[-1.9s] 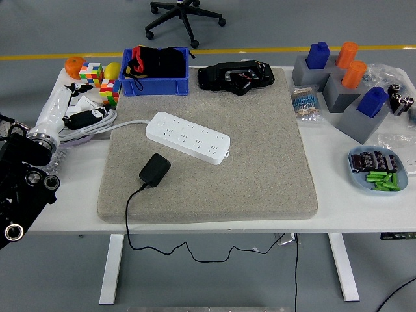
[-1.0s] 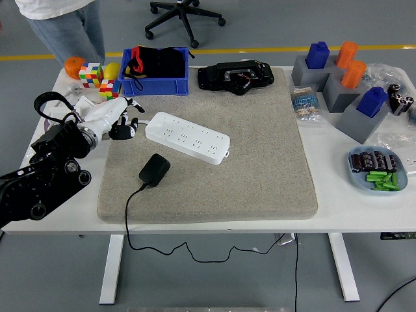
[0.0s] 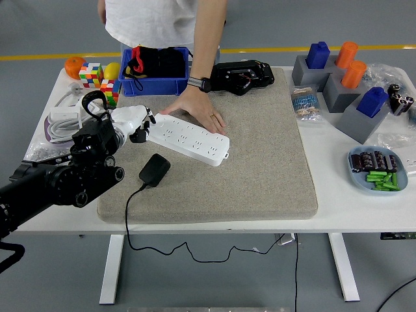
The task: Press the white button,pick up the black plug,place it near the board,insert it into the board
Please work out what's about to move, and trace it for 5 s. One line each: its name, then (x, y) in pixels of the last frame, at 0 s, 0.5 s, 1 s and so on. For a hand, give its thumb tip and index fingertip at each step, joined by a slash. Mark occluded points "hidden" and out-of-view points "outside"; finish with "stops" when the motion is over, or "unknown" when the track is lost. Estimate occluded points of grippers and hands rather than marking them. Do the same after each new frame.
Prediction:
black plug: (155, 170) (155, 170) (155, 170) (155, 170) (155, 170) (155, 170) (155, 170) (156, 170) (159, 157) (165, 133) (164, 128)
white and black robot hand: (148, 123)/(155, 123) (151, 126)/(158, 125) (153, 127)/(161, 127) (159, 116)/(168, 114) (163, 131)/(166, 111) (185, 157)/(165, 127) (176, 176)/(162, 139) (167, 181)/(160, 145) (166, 167)/(158, 135) (172, 143)/(164, 114) (171, 137)/(164, 110)
human hand on the left: (106, 19)/(104, 25) (132, 27)/(129, 32) (132, 30)/(131, 36) (132, 31)/(132, 38) stops

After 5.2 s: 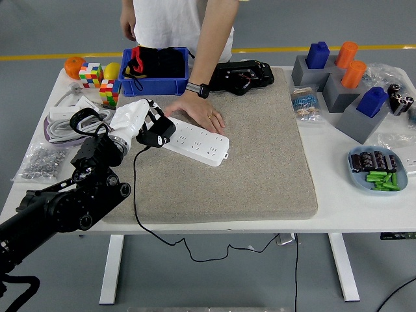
black plug: (161, 131) (160, 133) (158, 135) (157, 136) (156, 136) (155, 136) (156, 137) (157, 138) stops
white and black robot hand: (169, 140)/(162, 114) (167, 142)/(160, 115) (164, 143)/(158, 117) (163, 146)/(155, 120) (163, 146)/(154, 120) (162, 145)/(153, 120) (166, 141)/(154, 120) (173, 133)/(157, 115) (179, 132)/(162, 107) (182, 141)/(166, 112) (182, 151)/(168, 125)
human hand on the left: (134, 33)/(133, 40) (135, 34)/(134, 42) (134, 34)/(133, 42) (133, 34)/(133, 41) (106, 37)/(104, 43) (121, 81)/(113, 90) (144, 110)/(131, 120) (145, 110)/(133, 121) (144, 109)/(133, 121) (145, 112)/(134, 122) (149, 118)/(137, 124)
human hand on the right: (164, 116)/(214, 133) (164, 116)/(214, 133) (163, 116)/(214, 133) (168, 118)/(214, 135) (170, 119)/(214, 136) stops

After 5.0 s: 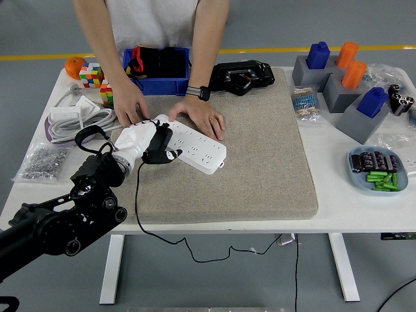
white and black robot hand: (182, 151)/(168, 125) (184, 143)/(172, 119) (177, 147)/(159, 121) (175, 151)/(156, 124) (179, 150)/(163, 124) (181, 149)/(166, 123) (182, 143)/(168, 119) (165, 120)/(152, 99) (139, 122)/(124, 104) (124, 136)/(109, 121) (121, 137)/(106, 122)
human hand on the left: (149, 118)/(137, 124) (147, 116)/(136, 123) (147, 116)/(136, 123) (149, 118)/(137, 124) (150, 118)/(138, 124) (150, 118)/(139, 124) (145, 109)/(135, 119) (91, 44)/(82, 51) outside outside outside

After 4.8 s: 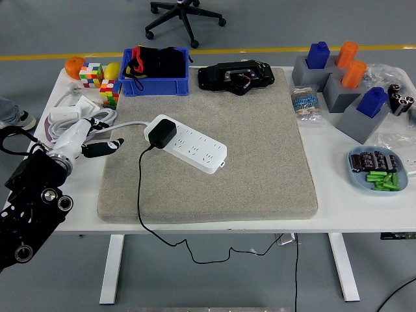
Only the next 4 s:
white and black robot hand: (123, 140)/(109, 126) (118, 133)/(103, 117) (112, 125)/(97, 109) (116, 125)/(101, 110) (126, 120)/(113, 105) (131, 121)/(117, 105) (132, 119)/(117, 102) (131, 117)/(116, 100) (130, 115)/(116, 98)

